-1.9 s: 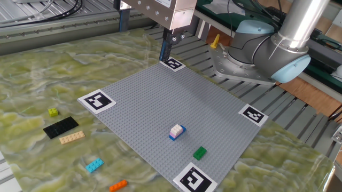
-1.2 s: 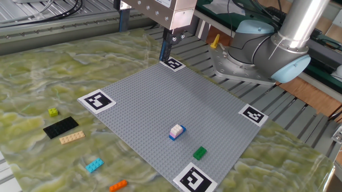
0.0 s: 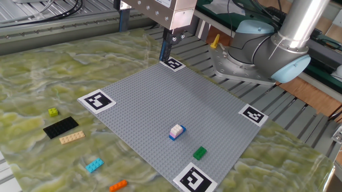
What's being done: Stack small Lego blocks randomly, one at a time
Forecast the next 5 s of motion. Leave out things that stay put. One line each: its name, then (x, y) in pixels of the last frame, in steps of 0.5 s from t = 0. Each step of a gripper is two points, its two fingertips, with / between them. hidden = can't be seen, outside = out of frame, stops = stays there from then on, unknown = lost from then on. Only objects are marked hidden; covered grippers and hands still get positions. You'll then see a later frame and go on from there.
gripper: (159, 57)/(124, 34) (139, 53)/(137, 52) (135, 53)/(133, 52) (132, 51)/(130, 49) (136, 51)/(134, 49) (135, 49)/(132, 47) (132, 46)/(129, 45) (130, 46)/(128, 44) (130, 46)/(128, 44) (131, 48)/(129, 46) (137, 46)/(134, 44)

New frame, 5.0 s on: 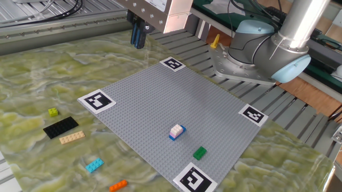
gripper: (137, 46)/(134, 44) (137, 46)/(135, 44) (134, 48)/(132, 46) (108, 66)/(106, 64) (74, 80)/(72, 78) (73, 84)/(71, 82) (72, 80)/(70, 78) (67, 83)/(65, 81) (64, 93)/(54, 84) (60, 108)/(54, 102) (55, 121)/(50, 115)

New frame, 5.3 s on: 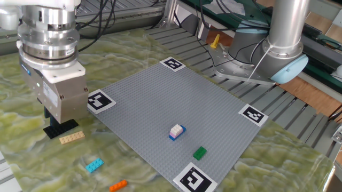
gripper: (55, 125)/(50, 119) (60, 123)/(55, 117) (63, 128)/(52, 115) (61, 131)/(51, 119) (60, 132)/(50, 120) (61, 134)/(51, 122) (62, 136)/(52, 123) stops

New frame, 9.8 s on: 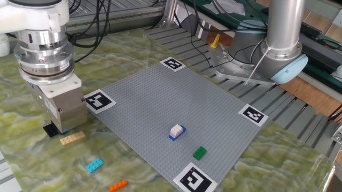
black Lego plate: (60, 126) (60, 123) (62, 119) (67, 113) (76, 109) (79, 108) (80, 108) (81, 108) (80, 108) (76, 107) (73, 107)
gripper: (62, 130)/(57, 124) (62, 128)/(57, 122) (65, 123)/(60, 117) (70, 117)/(64, 111) (78, 112)/(72, 107) (82, 111)/(76, 106) (83, 111)/(77, 106) (84, 111)/(78, 105) (84, 112)/(78, 106) (79, 111)/(73, 105) (74, 111)/(69, 105)

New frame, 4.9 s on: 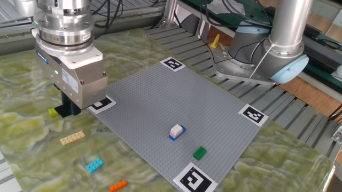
black Lego plate: (73, 107) (73, 107) (85, 107) (96, 106) (107, 106) (115, 108) (122, 110) (124, 110) (126, 111) (126, 111) (129, 111)
gripper: (75, 111)/(69, 105) (76, 111)/(70, 105) (84, 110)/(78, 104) (95, 110)/(90, 104) (107, 111)/(102, 105) (116, 113)/(110, 107) (122, 115)/(116, 109) (124, 115)/(118, 110) (126, 115)/(120, 110) (125, 115)/(119, 110) (130, 116)/(124, 111)

